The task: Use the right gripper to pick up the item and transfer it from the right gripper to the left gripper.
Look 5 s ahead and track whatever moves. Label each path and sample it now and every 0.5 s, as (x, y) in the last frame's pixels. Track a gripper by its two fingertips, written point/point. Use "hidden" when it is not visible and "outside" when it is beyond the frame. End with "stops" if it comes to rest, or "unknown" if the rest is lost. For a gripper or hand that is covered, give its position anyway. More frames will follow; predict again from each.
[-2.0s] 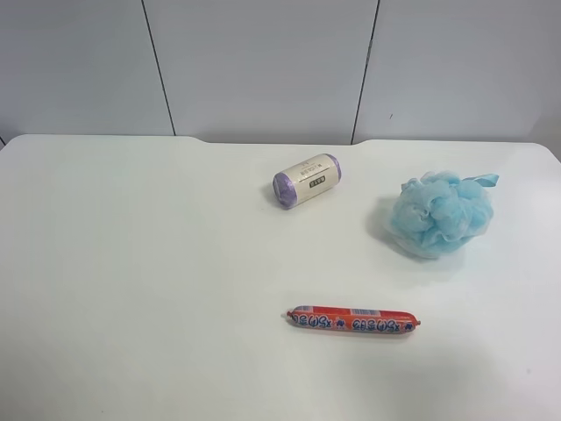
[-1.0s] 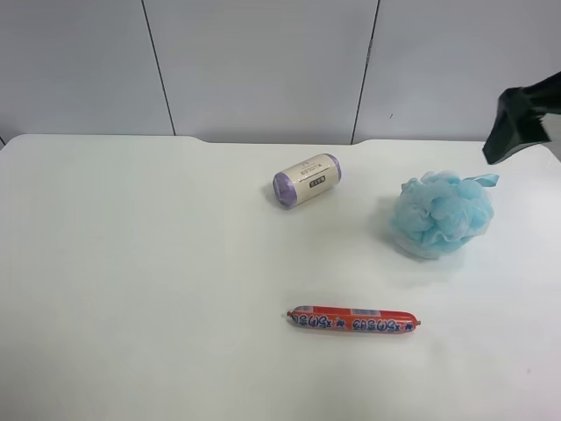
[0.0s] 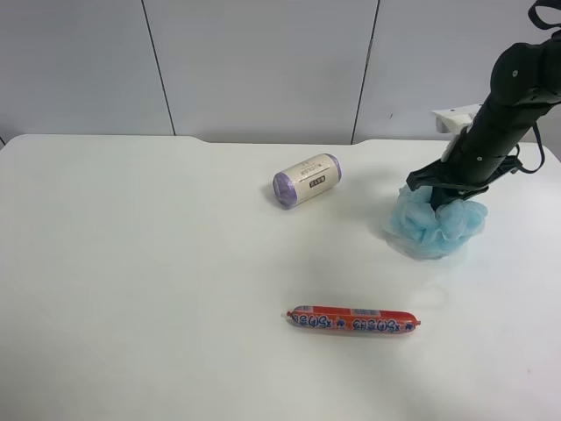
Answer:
blue mesh bath sponge: (436, 221) (447, 180) (417, 163) (313, 181) (252, 186) (205, 166) (195, 161) (209, 170) (218, 176) (228, 182) (232, 182)
left gripper: outside outside outside outside outside (60, 289)/(43, 201) (189, 228)/(151, 142) (226, 214)/(199, 168) (221, 207)/(214, 194) (223, 209)/(218, 198) (224, 206)/(219, 195)
right gripper: (435, 210)/(442, 205) (445, 168)/(452, 164) (419, 149)/(426, 144) (321, 165)/(328, 158) (264, 169)/(271, 162) (225, 147)/(233, 141) (213, 141)/(222, 135) (203, 153)/(212, 145) (197, 153)/(214, 145) (187, 166)/(282, 148) (316, 165)/(363, 142)

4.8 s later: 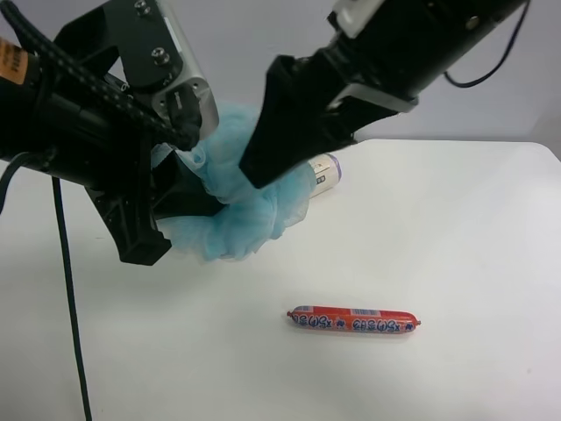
blue mesh bath sponge: (231, 182) (232, 182) (232, 182) (233, 182) (234, 181) (236, 179) (132, 149) (92, 172) (106, 216) (115, 232) (117, 239)
left gripper: (224, 206)/(219, 196) (224, 205)/(218, 195) (224, 205)/(218, 195) (224, 205)/(218, 194) (224, 204)/(219, 194) (227, 202)/(222, 191) (134, 169)/(134, 159) (99, 184)/(101, 175) (125, 225)/(121, 204) (113, 163)/(98, 145) outside
right gripper: (257, 187)/(302, 162) (441, 119)/(492, 99) outside outside outside outside outside outside outside outside outside

